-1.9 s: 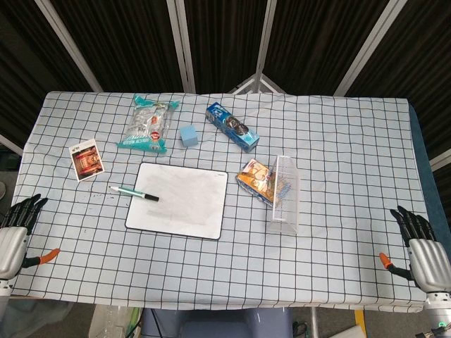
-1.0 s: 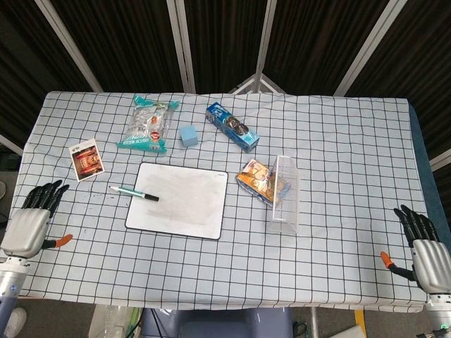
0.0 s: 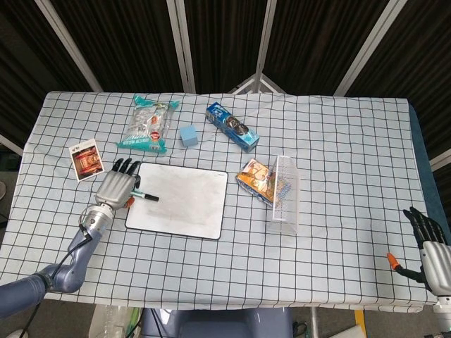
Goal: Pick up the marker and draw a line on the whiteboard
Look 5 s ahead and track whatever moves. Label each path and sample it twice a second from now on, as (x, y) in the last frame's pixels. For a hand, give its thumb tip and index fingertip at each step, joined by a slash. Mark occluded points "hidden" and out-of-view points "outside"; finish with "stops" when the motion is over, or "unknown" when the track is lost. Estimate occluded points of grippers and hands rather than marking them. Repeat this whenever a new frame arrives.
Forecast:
green and white marker with black cap: (135, 194) (135, 194) (134, 193) (142, 187) (170, 182) (188, 185) (189, 181) (188, 179) (191, 181) (191, 186) (187, 196)
left robot hand: (133, 199)/(137, 188) (137, 199)/(141, 189) (138, 197)/(140, 190) (147, 191)/(148, 185) (174, 185)/(173, 179) (190, 188)/(189, 182) (191, 185)/(189, 178) (190, 183)/(188, 176) (194, 184)/(191, 178) (194, 190)/(191, 183) (189, 199)/(187, 192)

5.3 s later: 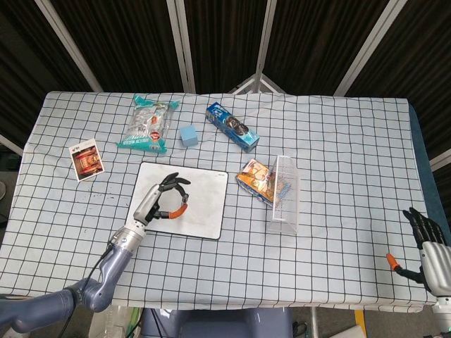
green and white marker with black cap: (184, 201) (188, 192) (195, 187) (197, 185) (196, 186) (195, 186) (190, 182) (176, 173) (151, 173) (124, 190) (118, 201)
left robot hand: (186, 204)/(185, 198) (190, 195)/(188, 189) (197, 189)/(195, 183) (199, 189)/(197, 182) (198, 188)/(196, 182) (198, 189)/(195, 182) (193, 184)/(191, 178) (179, 176)/(178, 170) (154, 176)/(153, 170) (125, 194)/(126, 187) (121, 204)/(121, 198)

